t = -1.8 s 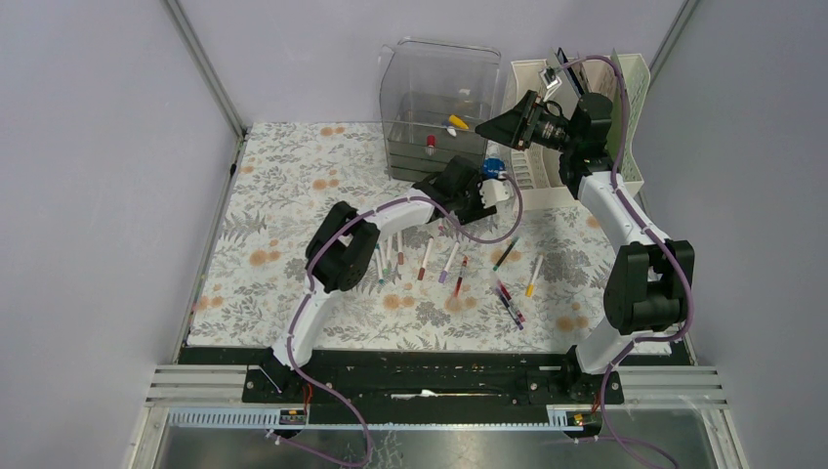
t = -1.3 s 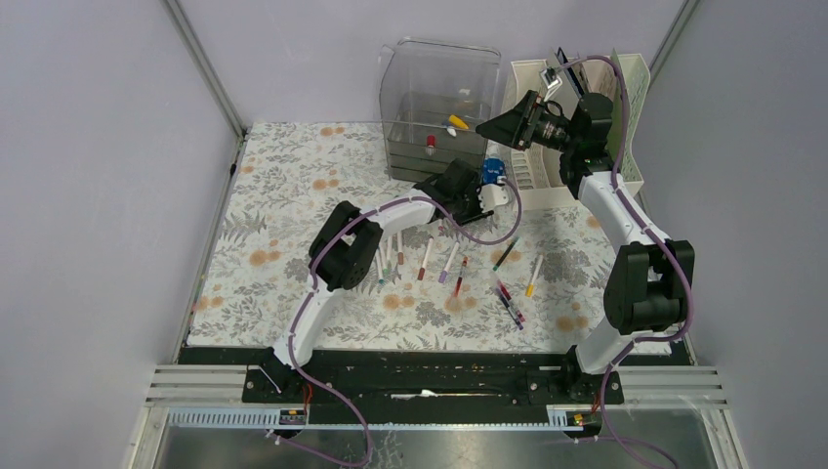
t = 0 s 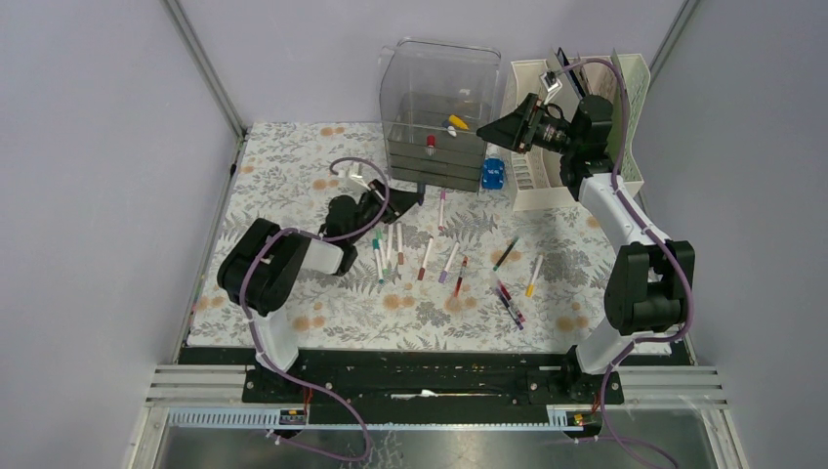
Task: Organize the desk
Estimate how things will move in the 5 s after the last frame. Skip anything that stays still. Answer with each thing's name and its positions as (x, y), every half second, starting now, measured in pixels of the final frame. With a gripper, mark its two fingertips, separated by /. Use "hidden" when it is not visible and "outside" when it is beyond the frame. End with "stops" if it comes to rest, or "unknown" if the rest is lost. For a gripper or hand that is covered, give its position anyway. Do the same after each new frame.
small dark blue piece: (420, 190) (424, 148) (423, 123) (416, 133) stops
robot's left gripper: (420, 195)/(422, 194) (423, 145)/(423, 142) (425, 133)/(424, 126) (425, 137)/(423, 124) (398, 179)/(403, 167) (324, 182)/(349, 165) (364, 192)/(380, 178) (411, 195)/(421, 180) (424, 178)/(430, 168) (429, 166)/(432, 160) (432, 159)/(432, 159)
robot's right gripper: (477, 131)/(483, 135) (478, 131)/(483, 135) (478, 131)/(483, 135) (478, 131)/(483, 135) (477, 133)/(484, 137) (479, 148)/(492, 150) (491, 172)/(506, 171) (499, 180)/(514, 179) stops

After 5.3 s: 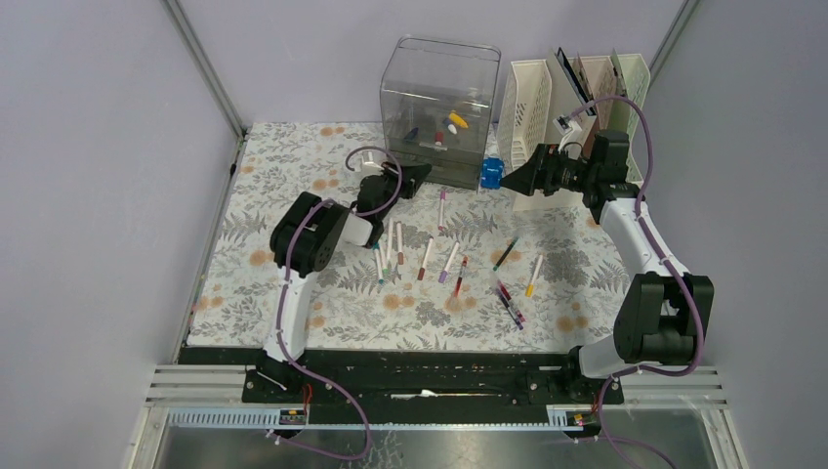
robot's left gripper: (428, 166)/(428, 166) (419, 182)/(420, 181) (396, 183)/(403, 178) (322, 211)/(350, 195) (318, 243)/(344, 227) (361, 261)/(382, 253) (439, 271)/(460, 273) (449, 287)/(462, 290) (460, 289)/(462, 289) (458, 289)/(461, 289) (458, 271)/(460, 272)
robot's right gripper: (501, 181)/(515, 179) (501, 181)/(516, 179) (501, 184)/(515, 181) (502, 200)/(516, 193) (508, 234)/(524, 221) (509, 260)/(523, 241) (503, 265)/(519, 248) stops

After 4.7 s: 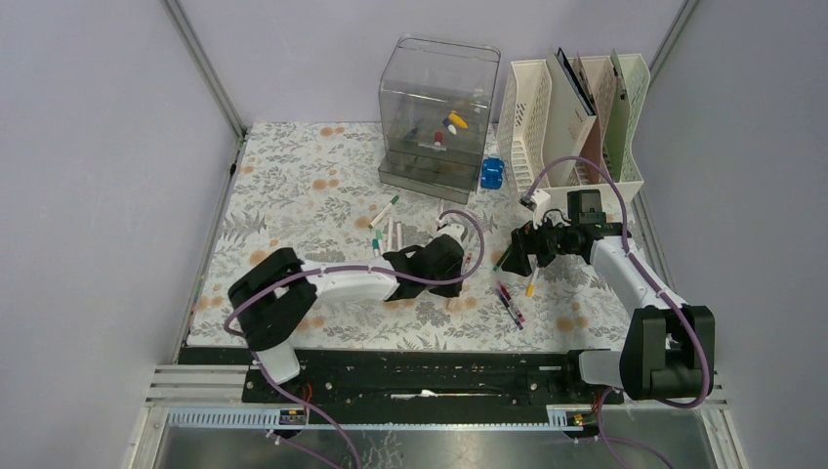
red pen: (455, 285) (462, 273) (468, 261) (472, 249) (472, 230) (457, 187) (425, 160) (431, 159) (433, 172) stops
robot's left gripper: (458, 286)/(460, 286) (461, 262)/(462, 262) (471, 248)/(472, 248) (471, 246)/(473, 245) (443, 241)/(464, 241) (386, 221)/(416, 225) (359, 227)/(390, 226) (353, 233)/(384, 230) (356, 241)/(384, 234) (362, 244)/(383, 233) (381, 248)/(400, 238)
robot's right gripper: (502, 267)/(520, 251) (490, 240)/(504, 231) (467, 227)/(477, 223) (461, 220)/(461, 220) (461, 206)/(461, 206) (445, 174)/(445, 174) (407, 147)/(407, 147) (412, 133)/(412, 133) (421, 156)/(424, 147) (418, 183)/(429, 162) (463, 215)/(477, 195)

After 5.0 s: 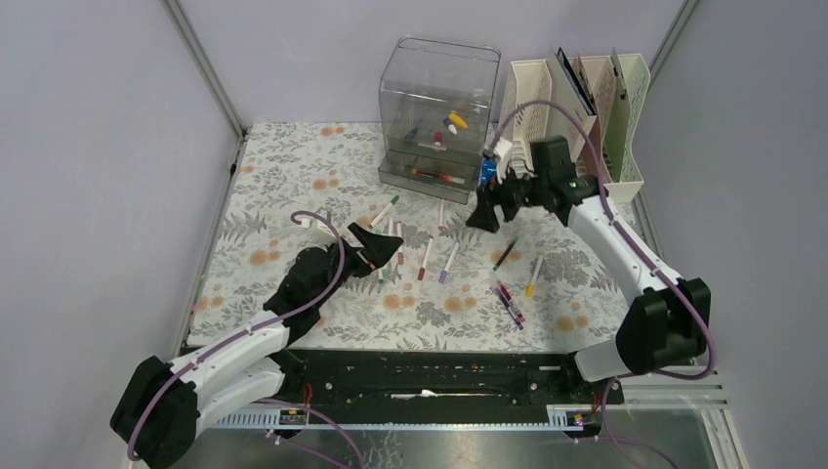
robot's left gripper: (383, 249)/(401, 239) (402, 258)/(419, 247) (404, 256)/(419, 246) (404, 258)/(419, 248) (403, 258)/(419, 248) (403, 258)/(419, 248) (401, 257)/(418, 247) (398, 253)/(415, 243) (395, 248)/(412, 239) stops
robot's right gripper: (466, 223)/(480, 204) (493, 275)/(509, 262) (501, 260)/(522, 256) (502, 247)/(522, 246) (497, 246)/(514, 245) (497, 251)/(510, 250) (496, 250)/(497, 249) (491, 246)/(491, 246) (481, 237)/(481, 237) stops

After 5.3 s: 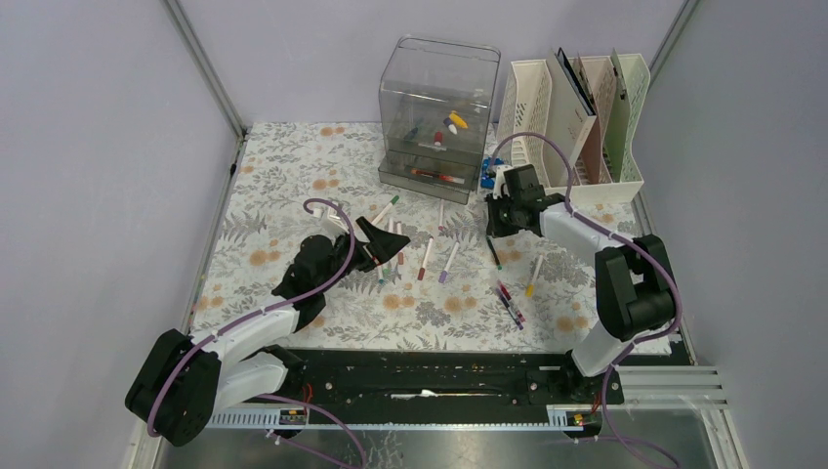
robot's left gripper: (391, 246)/(408, 238) (391, 245)/(407, 236) (393, 244)/(408, 235) (393, 245)/(409, 236) (394, 245)/(409, 236) (394, 246)/(409, 236) (394, 246)/(409, 236) (394, 245)/(409, 235) (395, 247)/(410, 236) (395, 247)/(410, 237) (443, 252)/(466, 243)
robot's right gripper: (488, 232)/(488, 232) (500, 231)/(500, 231) (500, 231)/(500, 231) (500, 231)/(500, 231) (500, 231)/(500, 231) (500, 231)/(500, 231) (500, 231)/(500, 231) (499, 234)/(499, 234) (498, 233)/(498, 233) (495, 237)/(495, 237) (510, 219)/(510, 219)

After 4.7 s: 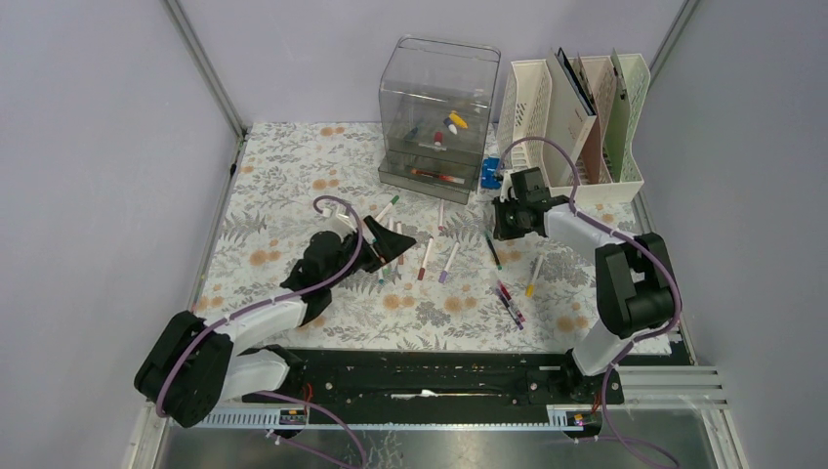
dark green pen: (493, 251) (493, 251) (493, 251) (493, 251) (473, 256) (458, 263) (453, 264) (428, 207) (423, 176) stops
robot's left gripper: (399, 251)/(415, 240) (469, 255)/(495, 248) (485, 255)/(499, 253) (485, 249)/(495, 249) (471, 251)/(474, 251) (458, 259)/(461, 260) (453, 261)/(455, 262) (432, 215)/(434, 214) (427, 176)/(428, 174) (426, 167)/(426, 165) (428, 168)/(429, 155)
robot's right gripper: (495, 236)/(495, 236) (534, 209)/(534, 209) (567, 211)/(567, 211) (569, 214)/(569, 214) (569, 216)/(569, 216) (568, 217)/(568, 217) (568, 219)/(568, 219) (567, 221)/(567, 221) (565, 221)/(565, 221) (534, 223)/(534, 223) (532, 223)/(532, 223)

